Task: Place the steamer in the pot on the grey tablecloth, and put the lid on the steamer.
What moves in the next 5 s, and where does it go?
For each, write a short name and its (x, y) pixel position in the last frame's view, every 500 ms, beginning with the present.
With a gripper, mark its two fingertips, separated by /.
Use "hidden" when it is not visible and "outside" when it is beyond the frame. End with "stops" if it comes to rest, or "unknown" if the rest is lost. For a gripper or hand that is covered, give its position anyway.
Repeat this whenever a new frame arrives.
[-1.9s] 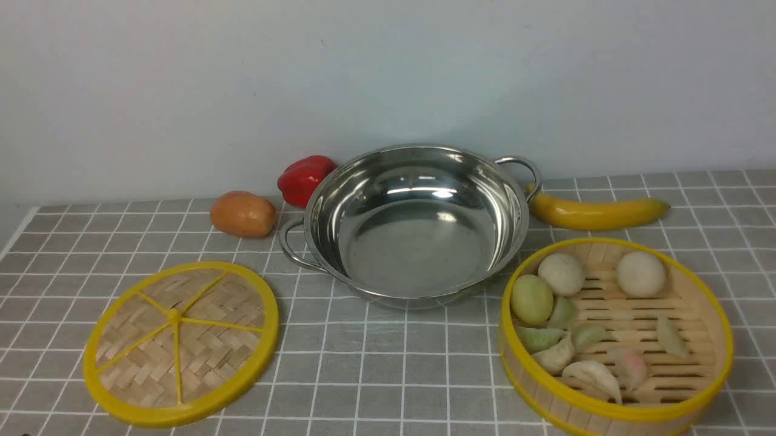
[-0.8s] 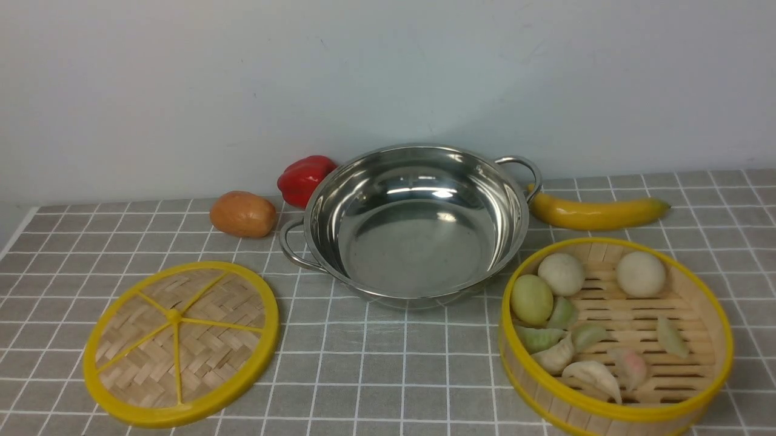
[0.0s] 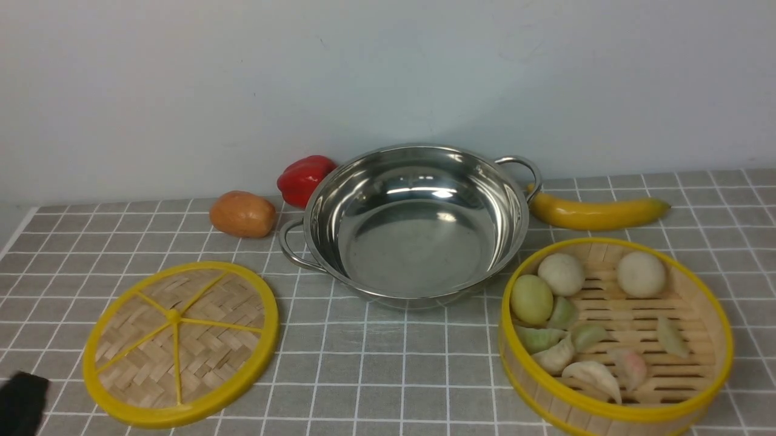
bamboo steamer with dumplings: (616, 339) (616, 339) (616, 339) (620, 342) (638, 359) (582, 219) (449, 159) (421, 191) (420, 213) (416, 216) (413, 220)
robot's left gripper: (38, 401)/(39, 385) outside (116, 353)/(146, 353) (98, 351)/(128, 353) (98, 348)/(128, 350) (98, 347)/(128, 349) (101, 335)/(131, 337) (102, 334)/(131, 336) (102, 334)/(131, 336) (103, 326)/(132, 328) (132, 314)/(159, 315)
robot's right gripper: outside outside (726, 319)/(754, 320) (706, 329)/(733, 331) (727, 349)/(736, 349) (727, 227)/(736, 227) (520, 135)/(526, 136) (496, 174)/(502, 175) (489, 204)/(495, 204) (473, 197)/(494, 199) (502, 107)/(530, 107)

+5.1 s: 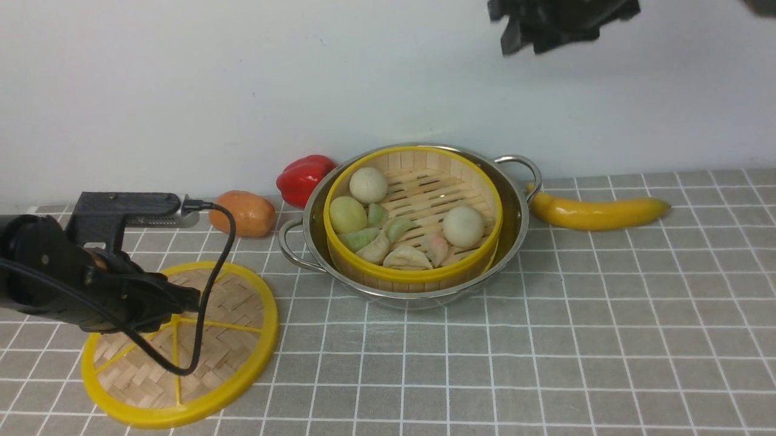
yellow-rimmed woven lid: (181, 344) (175, 339) (169, 335) (212, 255) (332, 163) (405, 199) (409, 203) (413, 206) stops
robot's left gripper: (146, 312)/(172, 312) (166, 298)/(190, 297) (168, 316)/(191, 315) (131, 225)/(145, 226) (352, 146)/(363, 151) (402, 172)/(411, 178) (411, 179)/(420, 186) (408, 182)/(418, 188) (407, 182)/(418, 189) (361, 142)/(397, 165) (321, 1)/(321, 1)
robot's right gripper: (506, 46)/(535, 48) outside outside outside outside outside outside outside outside outside outside

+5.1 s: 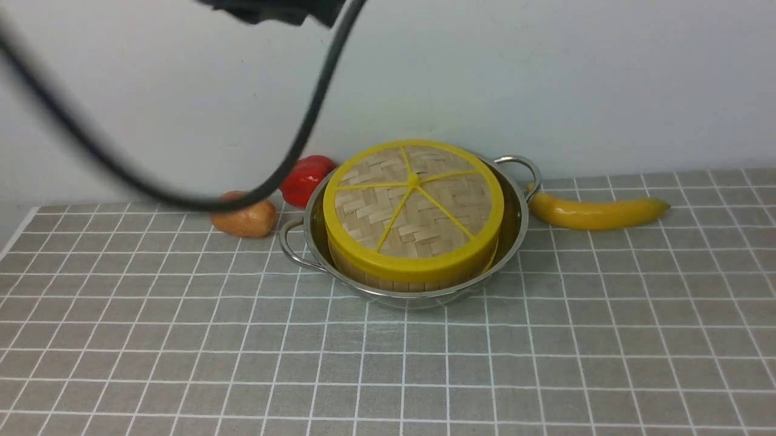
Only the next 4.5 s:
robot's left gripper: (292, 6)/(292, 6) (189, 209)/(189, 209) (147, 220)/(151, 222) outside outside outside outside stops

